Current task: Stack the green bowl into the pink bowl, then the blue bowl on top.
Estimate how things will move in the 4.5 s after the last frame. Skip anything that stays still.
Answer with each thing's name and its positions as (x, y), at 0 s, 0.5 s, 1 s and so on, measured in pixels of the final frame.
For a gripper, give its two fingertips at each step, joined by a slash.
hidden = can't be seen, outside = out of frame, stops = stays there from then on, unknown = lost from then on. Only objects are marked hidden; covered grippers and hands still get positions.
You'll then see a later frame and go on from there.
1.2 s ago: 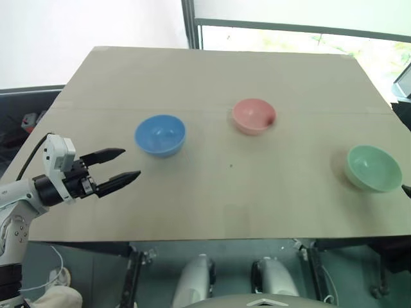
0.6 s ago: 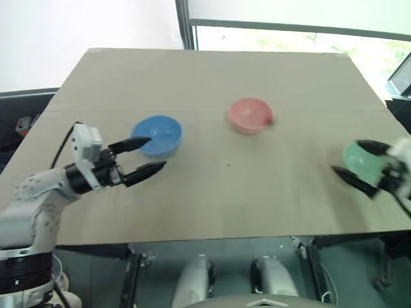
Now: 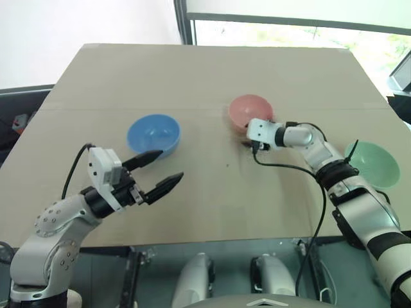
pink bowl: (252, 116) (250, 125) (247, 140) (247, 151) (252, 151) stops
green bowl: (372, 167) (372, 167) (372, 167) (373, 167) (348, 145) (285, 125) (258, 148) stops
blue bowl: (159, 135) (159, 135) (159, 135) (159, 135) (159, 135) (159, 135) (166, 135) (200, 134) (235, 132) (260, 144)
left gripper: (164, 151)/(184, 173) (172, 151)/(189, 175) (188, 149)/(200, 177) (201, 148)/(208, 178) (198, 149)/(205, 178) (183, 143)/(197, 169) (166, 135)/(184, 158) (202, 137)/(211, 157) (237, 140)/(239, 155) (267, 132)/(263, 152)
right gripper: (241, 142)/(245, 126) (269, 147)/(277, 136) (304, 156)/(317, 146) (335, 166)/(351, 158) (319, 157)/(326, 152) (264, 141)/(271, 132) (246, 152)/(258, 134) (265, 159)/(284, 139) (283, 165)/(309, 144) (295, 167)/(326, 146)

